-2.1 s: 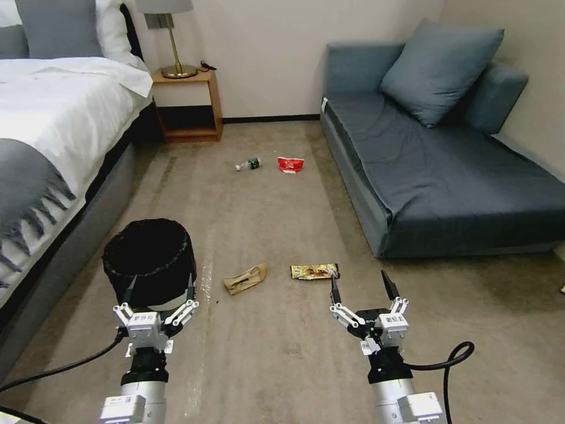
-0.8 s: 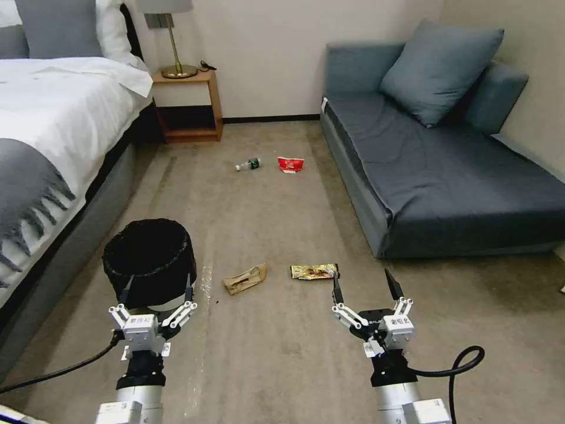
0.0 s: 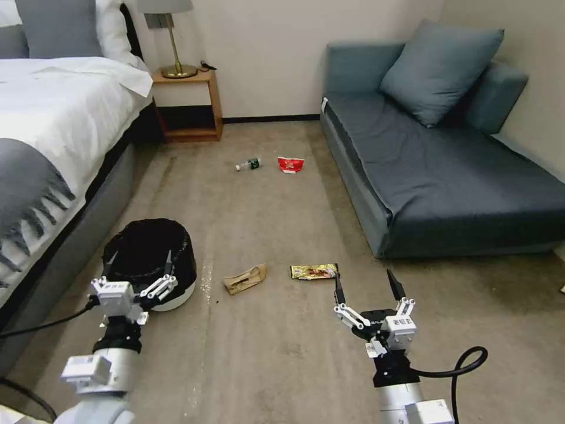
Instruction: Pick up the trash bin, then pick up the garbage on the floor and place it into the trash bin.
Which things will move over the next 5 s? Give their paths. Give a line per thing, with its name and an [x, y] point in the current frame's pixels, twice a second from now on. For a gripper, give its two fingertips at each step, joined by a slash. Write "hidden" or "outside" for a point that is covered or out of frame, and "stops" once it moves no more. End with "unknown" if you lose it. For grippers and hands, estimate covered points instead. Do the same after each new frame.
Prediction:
robot's left gripper: [116, 265]/[170, 262] [126, 247]/[171, 246] [93, 230]/[136, 231] [70, 235]/[110, 234] [52, 222]/[92, 218] [83, 231]/[117, 226] [85, 233]/[119, 228] [94, 243]/[127, 237] [103, 247]/[132, 241] [110, 248]/[124, 245] [114, 250]/[117, 249]
robot's right gripper: [387, 273]/[336, 277] [390, 273]/[340, 277] [394, 275]/[344, 278] [396, 275]/[346, 278] [396, 276]/[346, 279] [399, 275]/[348, 278] [400, 275]/[349, 278] [399, 276]/[350, 279] [401, 277]/[351, 280] [405, 273]/[355, 274] [404, 273]/[355, 273]

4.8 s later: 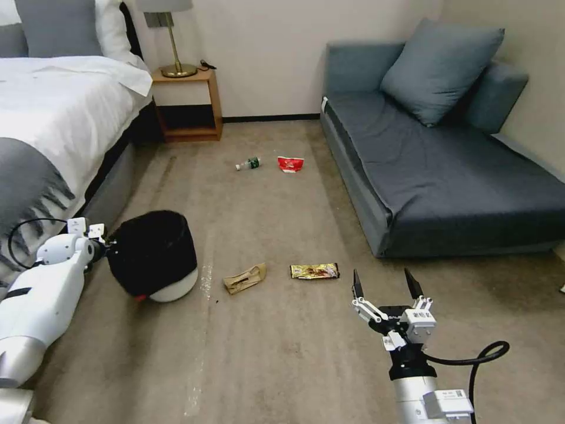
trash bin with black liner: [154, 255] [148, 263] [147, 273] [157, 288] [164, 303] [164, 322] [166, 318] [166, 314] [167, 311] [168, 309] [167, 305]
gold snack wrapper: [314, 271] [314, 271] [314, 271] [314, 271] [314, 271] [314, 271] [314, 271] [314, 272] [315, 276] [316, 289] [318, 304]
brown paper bag: [245, 279] [245, 279] [245, 279] [245, 279] [245, 279] [245, 279] [245, 279] [245, 279] [244, 284] [243, 298] [242, 313]
robot's left gripper: [114, 249]/[120, 247] [114, 252]/[117, 251] [111, 250]/[113, 250] [138, 269]/[140, 268] [127, 279]/[129, 279] [121, 300]/[123, 300] [124, 296]/[126, 295] [123, 293]/[126, 292] [124, 290]/[127, 289] [126, 288]/[128, 288] [124, 284]/[126, 283]
robot's right gripper: [407, 272]/[357, 272] [402, 273]/[352, 274] [397, 273]/[348, 276] [394, 276]/[345, 279] [389, 277]/[342, 280] [387, 278]/[340, 281] [385, 281]/[338, 286] stops

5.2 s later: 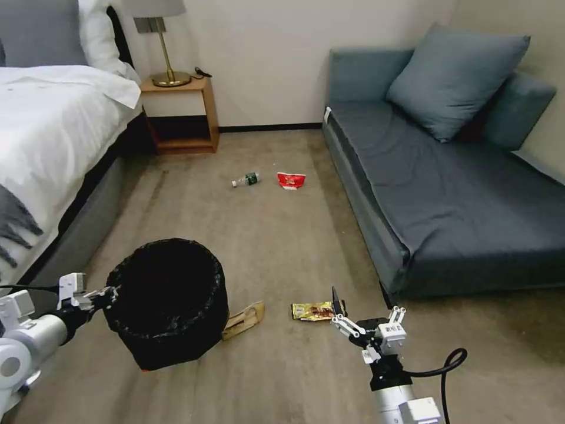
trash bin with black liner: [167, 303] [168, 298] [171, 294] [173, 292] [174, 290] [177, 289] [177, 289] [178, 290] [180, 290] [183, 291] [186, 292]
gold snack wrapper: [319, 311] [320, 332] [322, 345] [323, 351] [323, 351] [323, 350] [323, 349] [322, 346] [315, 314] [286, 256] [216, 233]
brown paper bag: [241, 321] [238, 342] [236, 356] [235, 362] stops
robot's left gripper: [125, 282]/[127, 282] [125, 278]/[127, 277] [128, 275]/[130, 274] [132, 273]/[134, 272] [133, 272]/[135, 271] [137, 270]/[139, 269] [137, 271]/[139, 270] [137, 271]/[139, 270] [139, 271]/[141, 270] [142, 272]/[145, 271] [145, 273]/[147, 273]
robot's right gripper: [381, 284]/[335, 289] [378, 285]/[332, 291] [370, 292]/[326, 301] [351, 326]/[325, 354] [348, 335]/[337, 369] [339, 333]/[331, 365] [333, 339]/[329, 357] [331, 351]/[331, 352] [325, 327]/[325, 327] [299, 275]/[299, 275] [232, 257]/[232, 257]

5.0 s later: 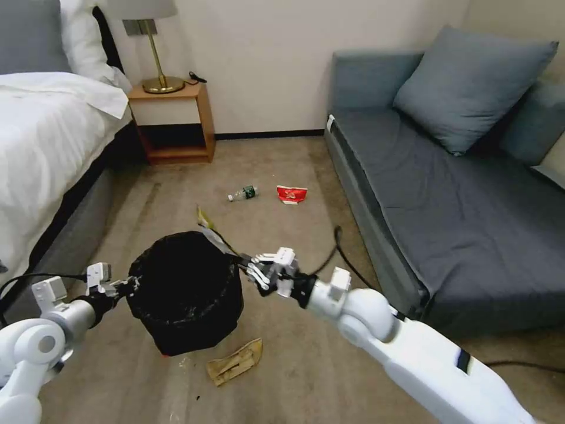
trash bin with black liner: [186, 292] [187, 293] [187, 294] [182, 293] [172, 289] stops
gold snack wrapper: [216, 233] [188, 239] [181, 263] [190, 293] [180, 289] stops
robot's left gripper: [145, 273]/[147, 273] [145, 275]/[147, 274] [147, 276]/[149, 275] [141, 274]/[143, 273] [128, 271]/[130, 270] stops
robot's right gripper: [232, 257]/[232, 257] [195, 250]/[195, 251] [189, 248]/[180, 259] [234, 240]/[209, 267] [297, 288]/[275, 318] [280, 322]/[263, 355] [249, 346]/[236, 383] [245, 348]/[233, 384] [238, 350]/[229, 377] [236, 358]/[234, 365] [246, 359]/[246, 359]

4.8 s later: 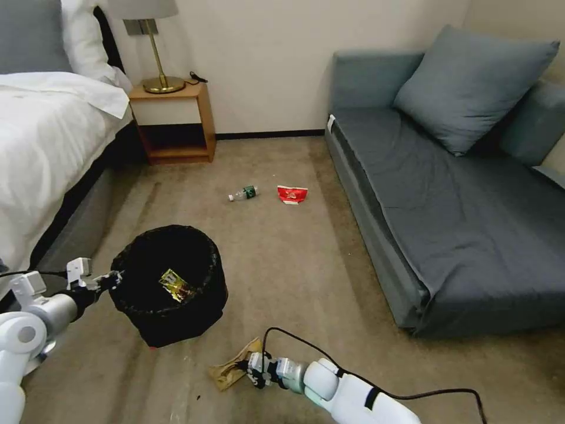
trash bin with black liner: [170, 284] [173, 284] [179, 286] [188, 289] [202, 294] [203, 296] [197, 295] [190, 294] stops
gold snack wrapper: [177, 285] [180, 285] [186, 287] [195, 291] [208, 295] [209, 297] [204, 296] [200, 295] stops
brown paper bag: [236, 366] [255, 348] [298, 322] [274, 274] [213, 250] [185, 259] [189, 280] [192, 300] [194, 308] stops
robot's left gripper: [128, 269]/[130, 268] [131, 269]/[133, 268] [139, 269]/[141, 268] [147, 272]/[149, 272] [164, 275]/[166, 274] [167, 276]/[169, 275] [164, 276]/[166, 275] [149, 275]/[151, 274] stops
robot's right gripper: [236, 364]/[236, 364] [265, 347]/[265, 348] [307, 325]/[307, 325] [296, 280]/[296, 280] [230, 245]/[230, 246] [202, 248]/[198, 254] [221, 233]/[202, 257] [280, 237]/[249, 264] [293, 244]/[261, 266] stops

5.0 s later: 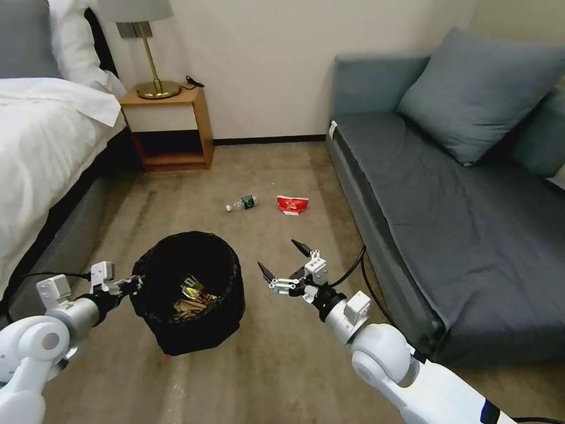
trash bin with black liner: [188, 292] [188, 292] [187, 292] [187, 292] [186, 291] [185, 289] [181, 288] stops
gold snack wrapper: [199, 293] [198, 293] [197, 293] [197, 292] [196, 291] [195, 289] [191, 288] stops
brown paper bag: [193, 307] [193, 307] [193, 306] [192, 305] [192, 304] [190, 303] [186, 301] stops
robot's left gripper: [148, 273]/[150, 272] [148, 273]/[150, 272] [147, 273]/[149, 272] [147, 272]/[149, 271] [147, 271]/[149, 270] [145, 269]/[148, 268] [142, 269]/[144, 268] [140, 269]/[142, 268] stops
robot's right gripper: [293, 242]/[261, 264] [293, 243]/[260, 265] [292, 244]/[259, 266] [291, 246]/[258, 269] [291, 248]/[258, 270] [290, 250]/[258, 272] [286, 269]/[257, 297] [288, 314]/[270, 352] [302, 332]/[289, 369] [308, 342]/[298, 380] [307, 339]/[297, 375]

